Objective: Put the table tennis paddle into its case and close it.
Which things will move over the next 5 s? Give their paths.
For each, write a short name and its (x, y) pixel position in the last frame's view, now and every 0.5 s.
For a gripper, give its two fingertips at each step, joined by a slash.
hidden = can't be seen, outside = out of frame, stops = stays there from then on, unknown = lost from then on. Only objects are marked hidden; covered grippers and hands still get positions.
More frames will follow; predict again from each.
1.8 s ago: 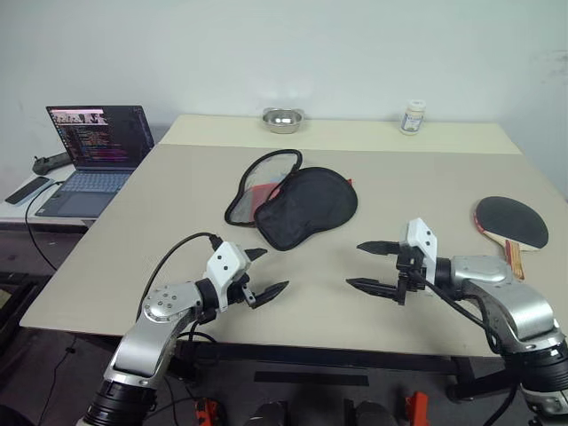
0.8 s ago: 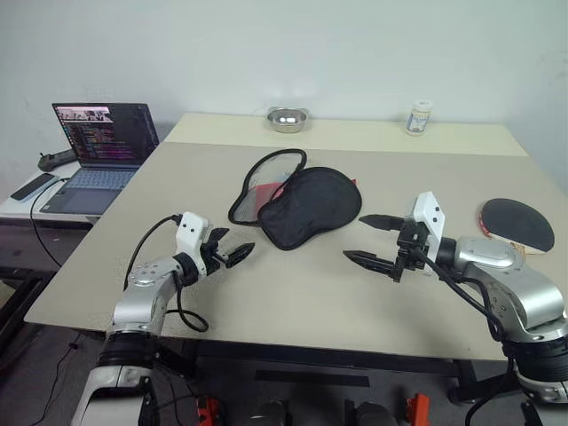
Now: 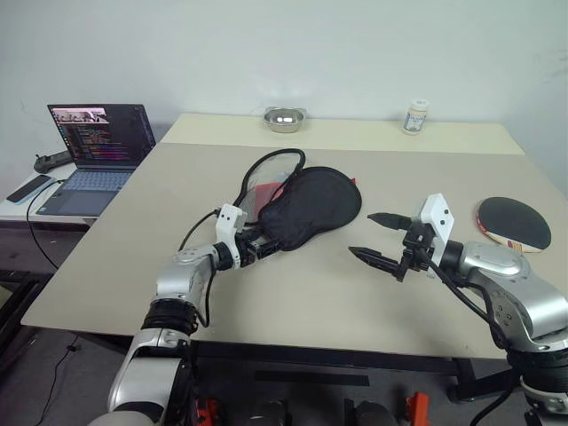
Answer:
black and red paddle case: (296, 199) (305, 203) (323, 199) (314, 201) (309, 201) (306, 201) (304, 200) (303, 200) (316, 204) (334, 208) (343, 211)
table tennis paddle: (514, 231) (514, 231) (514, 231) (505, 227) (501, 225) (499, 223) stops
blue and white plush zipper charm: (280, 182) (284, 185) (292, 184) (284, 186) (280, 186) (277, 186) (274, 185) (273, 185) (280, 186) (291, 186) (297, 185)
left gripper: (265, 228)/(283, 242) (294, 238)/(300, 241) (328, 236)/(334, 240) (319, 244)/(332, 263) (289, 254)/(303, 282) (267, 244)/(280, 274) (265, 234)/(278, 264) (267, 233)/(280, 263) (269, 228)/(283, 258) stops
right gripper: (367, 216)/(348, 248) (368, 216)/(349, 247) (374, 215)/(353, 246) (374, 214)/(353, 245) (365, 218)/(344, 240) (350, 224)/(335, 240) (346, 227)/(337, 239) (348, 229)/(343, 235) (371, 223)/(367, 229) (393, 223)/(390, 229) (404, 223)/(399, 227)

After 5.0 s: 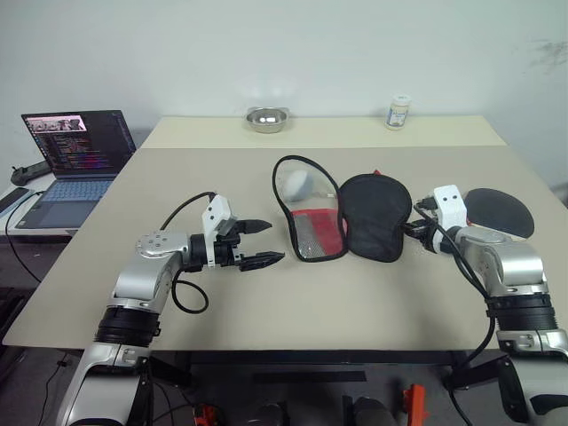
table tennis paddle: (497, 222) (497, 222) (497, 222) (497, 222) (493, 220) (481, 207) (416, 196) (375, 200) (369, 206) (366, 208) (373, 208)
left gripper: (272, 225)/(286, 255) (285, 213)/(297, 246) (296, 204)/(308, 240) (302, 201)/(313, 238) (301, 203)/(313, 239) (292, 207)/(305, 242) (281, 209)/(293, 243) (275, 209)/(287, 243) (273, 209)/(286, 243) (257, 214)/(270, 238) (258, 214)/(264, 223)
right gripper: (404, 223)/(399, 227) (460, 199)/(449, 221) (488, 199)/(474, 229) (490, 211)/(474, 237) (488, 223)/(473, 237) (483, 221)/(472, 227) (425, 215)/(414, 221) (384, 219)/(372, 225) (376, 221)/(364, 229) (383, 202)/(363, 222) (396, 192)/(374, 224)

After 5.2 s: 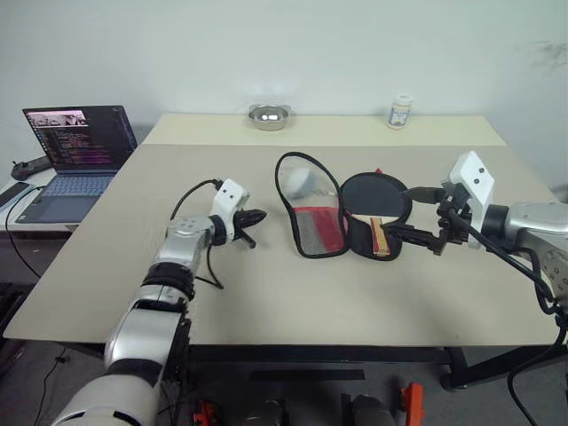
black and red paddle case: (343, 209) (381, 208) (376, 212) (377, 213) (370, 212) (346, 214) (312, 233) (307, 262) (310, 272) (313, 280) (313, 280)
table tennis paddle: (376, 208) (385, 211) (377, 208) (378, 208) (371, 208) (347, 210) (313, 228) (308, 254) (311, 264) (314, 272) (314, 272)
blue and white plush zipper charm: (300, 182) (307, 180) (302, 180) (302, 181) (296, 183) (285, 184) (255, 196) (233, 217) (237, 222) (241, 225) (241, 225)
left gripper: (266, 213)/(266, 216) (374, 152)/(375, 155) (326, 185)/(326, 189) (297, 199)/(297, 202) (287, 203)/(287, 206) (277, 216)/(277, 219) (271, 234)/(271, 237) (271, 251)/(271, 254) (271, 257)/(271, 259) (271, 261)/(271, 264) (262, 243)/(264, 248)
right gripper: (399, 193)/(380, 227) (444, 185)/(417, 215) (435, 202)/(408, 217) (400, 220)/(388, 225) (388, 219)/(379, 225) (361, 224)/(355, 229) (328, 243)/(323, 248) (325, 272)/(321, 277) (330, 285)/(326, 290) (358, 292)/(343, 303) (327, 236)/(310, 264)

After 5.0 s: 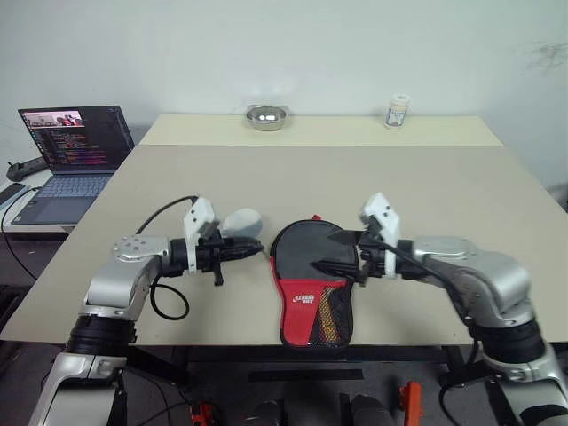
blue and white plush zipper charm: (241, 225) (241, 225) (243, 227) (245, 229) (255, 219) (288, 190) hidden (376, 214) (373, 220) (371, 217) (376, 213)
left gripper: (262, 243)/(264, 248) (224, 195)/(246, 216) (232, 207)/(246, 221) (240, 219)/(246, 226) (251, 209)/(257, 213) (287, 185)/(291, 192) (352, 201)/(352, 210) (370, 206)/(370, 222) (352, 184)/(359, 208) (299, 133)/(326, 154) (297, 187)/(307, 221)
right gripper: (327, 236)/(310, 264) (303, 252)/(285, 279) (304, 251)/(284, 275) (305, 249)/(284, 271) (306, 254)/(287, 279) (297, 258)/(280, 283) (298, 263)/(279, 288) (301, 263)/(283, 288) (298, 263)/(279, 288) (293, 262)/(272, 288) (337, 224)/(319, 257)

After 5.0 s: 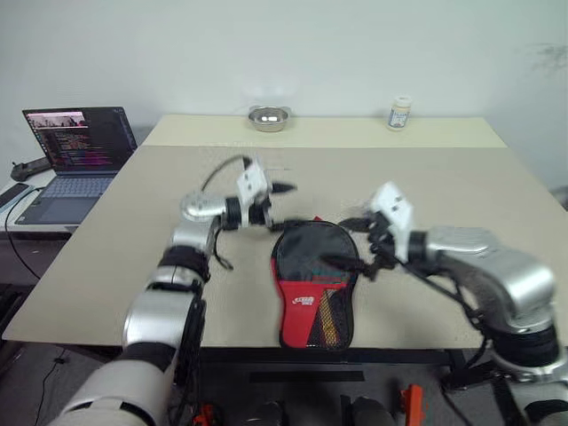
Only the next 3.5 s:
black and red paddle case: (315, 282) (314, 282) (315, 282) (317, 281) (322, 283) (329, 284) (333, 286) (335, 288)
table tennis paddle: (316, 273) (315, 273) (316, 273) (317, 273) (324, 274) (331, 276) (335, 277) (336, 279)
blue and white plush zipper charm: (376, 213) (375, 214) (378, 214) (383, 214) (393, 256) (401, 315) (404, 356) (405, 392)
left gripper: (297, 187)/(307, 221) (306, 237)/(313, 269) (311, 241)/(316, 274) (313, 241)/(319, 274) (319, 241)/(325, 275) (325, 241)/(332, 275) (336, 244)/(343, 277) (348, 248)/(355, 280)
right gripper: (337, 224)/(319, 257) (393, 203)/(369, 228) (386, 203)/(369, 220) (384, 204)/(376, 216) (393, 248)/(388, 259) (403, 311)/(397, 322) (407, 353)/(398, 366) (408, 391)/(397, 407)

